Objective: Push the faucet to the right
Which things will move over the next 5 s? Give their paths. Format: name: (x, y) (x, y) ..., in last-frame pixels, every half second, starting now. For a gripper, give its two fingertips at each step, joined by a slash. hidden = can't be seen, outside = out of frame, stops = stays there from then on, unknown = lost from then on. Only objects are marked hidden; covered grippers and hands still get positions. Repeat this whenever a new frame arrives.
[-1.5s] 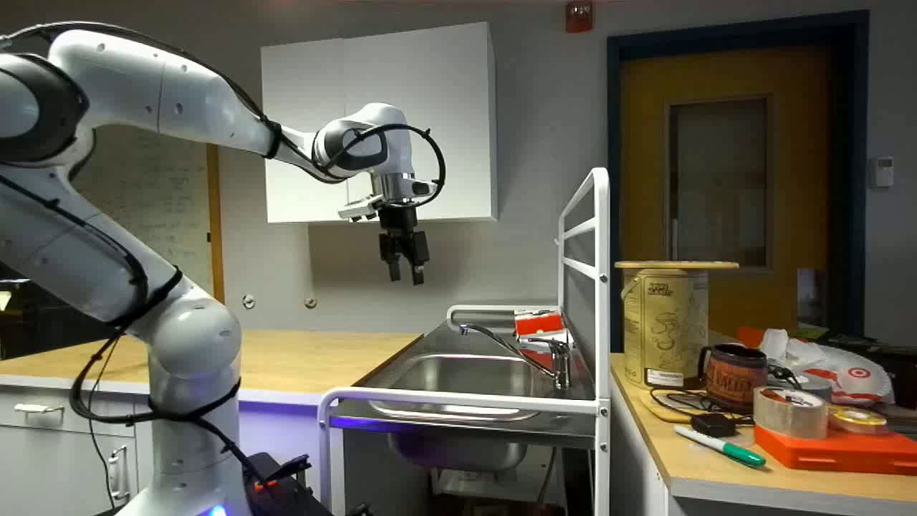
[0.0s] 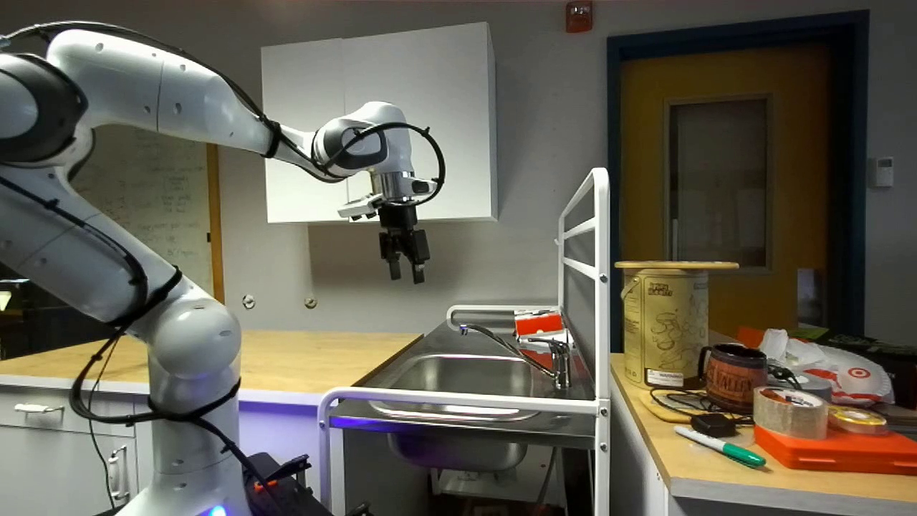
gripper: (419, 283)/(397, 280) (426, 290)/(407, 286) (452, 293)/(440, 288) (469, 295)/(466, 288) (470, 304)/(472, 299) (463, 317)/(467, 314) (462, 331)/(467, 328) (463, 337)/(465, 336) (463, 337)/(465, 336) (462, 340)/(463, 339) (461, 352)/(463, 351)

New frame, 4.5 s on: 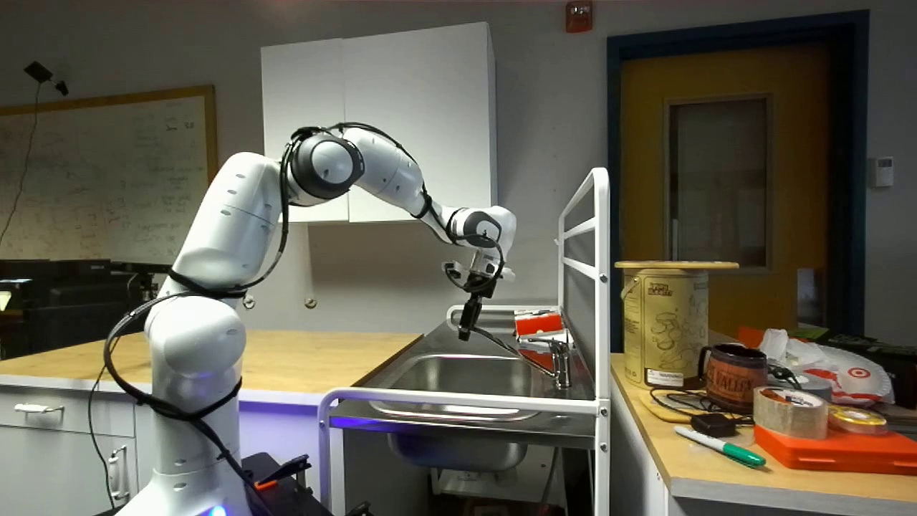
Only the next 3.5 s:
gripper: (462, 341)/(463, 340) (461, 354)/(463, 353) (463, 363)/(465, 361) stops

